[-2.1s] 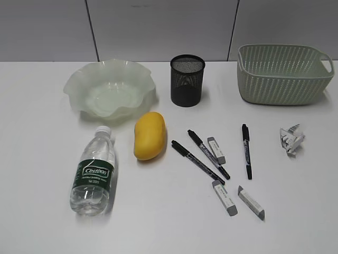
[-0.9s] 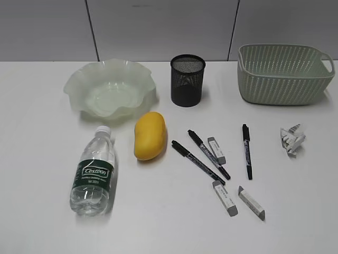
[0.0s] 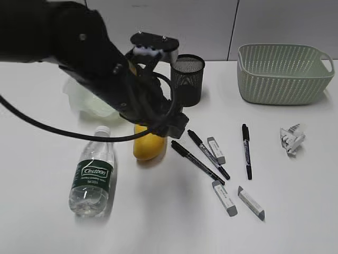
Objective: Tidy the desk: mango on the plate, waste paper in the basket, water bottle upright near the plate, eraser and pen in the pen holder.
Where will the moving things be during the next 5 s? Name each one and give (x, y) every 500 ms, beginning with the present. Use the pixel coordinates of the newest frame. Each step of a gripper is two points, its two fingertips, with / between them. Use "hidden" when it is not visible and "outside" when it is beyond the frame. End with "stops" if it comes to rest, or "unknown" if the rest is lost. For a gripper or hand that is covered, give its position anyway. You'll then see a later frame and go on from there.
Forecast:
yellow mango: (149, 135) (149, 136) (148, 138) (131, 87) (121, 64) (120, 78) (120, 91) stops
robot's left gripper: (161, 121)/(180, 130) (139, 124)/(166, 132) (138, 134)/(164, 142) (139, 78)/(165, 86) (100, 67)/(124, 73) (95, 79)/(122, 86) (60, 30)/(87, 36) outside stops
robot's right gripper: outside outside outside outside outside outside outside outside outside outside (294, 136)/(318, 141)

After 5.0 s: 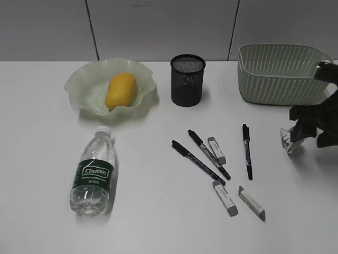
crumpled paper: (292, 140) (306, 68) (287, 55) (285, 84) stops
water bottle with green label: (94, 172) (94, 172) (94, 172) (94, 172) (94, 172) (94, 172) (94, 172) (92, 170) (92, 116) (91, 111) (96, 112)
robot's left gripper: outside outside outside outside outside outside/(20, 130) (78, 126)/(110, 133) (92, 148)/(111, 149) (84, 82)/(101, 87) (80, 86)/(95, 92) (83, 86)/(101, 94)
robot's right gripper: (297, 135)/(321, 141) (312, 114)/(313, 114) (295, 42)/(312, 41) outside outside stops

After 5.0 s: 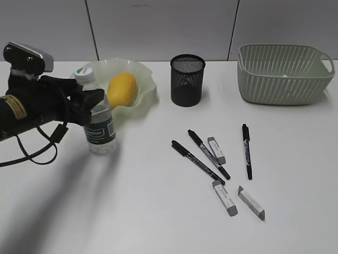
black marker pen: (247, 151) (247, 151) (247, 151) (247, 151) (247, 151) (247, 151) (243, 133) (224, 74) (201, 36) (191, 59) (183, 78)
robot's left gripper: (83, 86)/(101, 94) (10, 29)/(38, 35) outside stops
robot's right gripper: outside outside outside outside (336, 104)/outside (245, 113)/(263, 112) (245, 142)/(254, 142) (221, 9)/(226, 9) (197, 15)/(202, 14) (189, 34)/(205, 32) (243, 79)/(266, 72)

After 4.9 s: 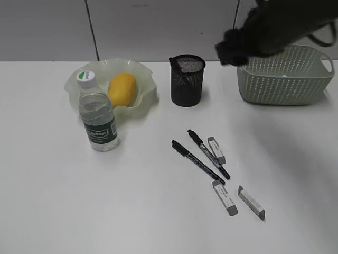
black marker pen: (198, 162) (198, 162) (198, 162) (198, 162) (198, 162) (198, 162) (200, 162) (209, 106) (214, 53) (203, 46) (198, 43)
grey and white eraser: (224, 198) (224, 198) (224, 198) (224, 198) (224, 198) (223, 199) (216, 204) stops
robot's left gripper: outside outside (22, 86)/(30, 90) (175, 133)/(204, 137) (177, 153)/(198, 146) (178, 155)/(194, 147) (192, 147)/(195, 145) (190, 120)/(194, 119) (210, 17)/(214, 18) (200, 9)/(203, 10) (206, 23)/(209, 24)
robot's right gripper: (217, 53)/(239, 47) outside stops

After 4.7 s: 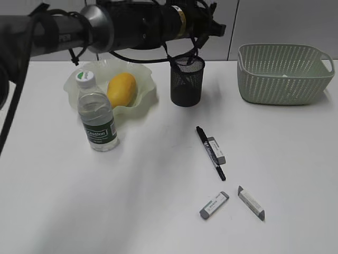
black marker pen: (199, 42) (198, 43) (198, 43) (184, 76) stops
black marker pen: (211, 153) (211, 153) (211, 153) (211, 153) (211, 153) (211, 153) (211, 153) (211, 153) (211, 153) (211, 154) (206, 138)
robot's left gripper: (205, 18)/(208, 19) (203, 22)/(208, 23) (198, 18)/(212, 21) outside (53, 48)/(66, 54) outside stops
robot's right gripper: outside outside outside outside outside outside outside outside (249, 101)/(267, 95) (195, 125)/(211, 121) (191, 135)/(196, 133)

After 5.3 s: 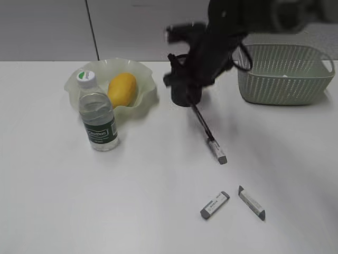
black marker pen: (199, 116) (190, 57) (188, 59) (192, 71) stops
robot's left gripper: outside outside outside outside outside outside outside/(5, 88) (161, 135)/(179, 151) (202, 179)/(223, 201) (210, 196)/(220, 207) (232, 54)/(239, 57)
robot's right gripper: (184, 102)/(189, 101) (191, 4)/(197, 3) (183, 28)/(193, 26) (197, 36)/(219, 27) outside outside stops

